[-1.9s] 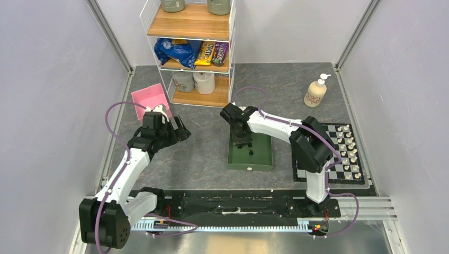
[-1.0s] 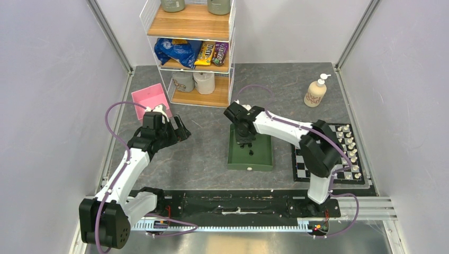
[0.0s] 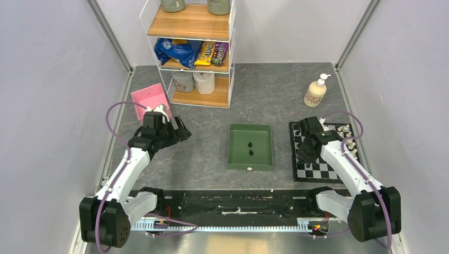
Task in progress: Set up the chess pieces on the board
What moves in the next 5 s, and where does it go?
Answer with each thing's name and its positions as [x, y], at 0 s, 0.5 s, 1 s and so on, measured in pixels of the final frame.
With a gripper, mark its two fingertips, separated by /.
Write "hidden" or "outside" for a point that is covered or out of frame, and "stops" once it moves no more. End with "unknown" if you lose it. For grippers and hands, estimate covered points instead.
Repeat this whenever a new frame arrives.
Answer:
robot's right gripper: [301, 160]/[301, 161] [302, 158]/[302, 158] [300, 157]/[302, 158] [296, 147]/[303, 151] [266, 139]/[274, 140] [244, 150]/[251, 149] [247, 150]/[254, 149] [251, 151]/[251, 151] [262, 142]/[262, 142] [298, 159]/[298, 159] [303, 166]/[303, 166]

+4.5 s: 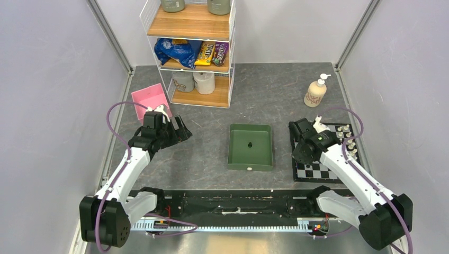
robot's right gripper: [299, 159]/[299, 159] [303, 166]/[303, 166] [303, 165]/[303, 165] [302, 164]/[303, 166] [301, 164]/[303, 165] [301, 163]/[303, 164] [292, 148]/[297, 151] [256, 141]/[265, 143] [248, 142]/[256, 143] [247, 142]/[253, 142] [250, 142]/[251, 142]

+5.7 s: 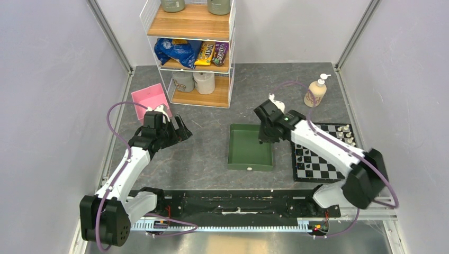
black chess pawn: [260, 142] hidden hidden hidden hidden hidden [309, 174] stops
robot's left gripper: [175, 140]/[191, 134] [175, 140]/[191, 134] [175, 141]/[191, 134] [176, 141]/[192, 135] [176, 142]/[192, 135] [176, 142]/[192, 135] [172, 141]/[189, 135] [162, 139]/[180, 131] [152, 137]/[170, 128] [144, 139]/[161, 127] [144, 139]/[161, 127]
robot's right gripper: [262, 139]/[263, 140] [297, 162]/[298, 163] [302, 172]/[303, 173] [303, 171]/[303, 171] [302, 172]/[304, 173] [301, 171]/[304, 173] [296, 156]/[306, 163] [285, 138]/[302, 145] [289, 126]/[308, 132] [278, 126]/[296, 130] [259, 123]/[274, 126]

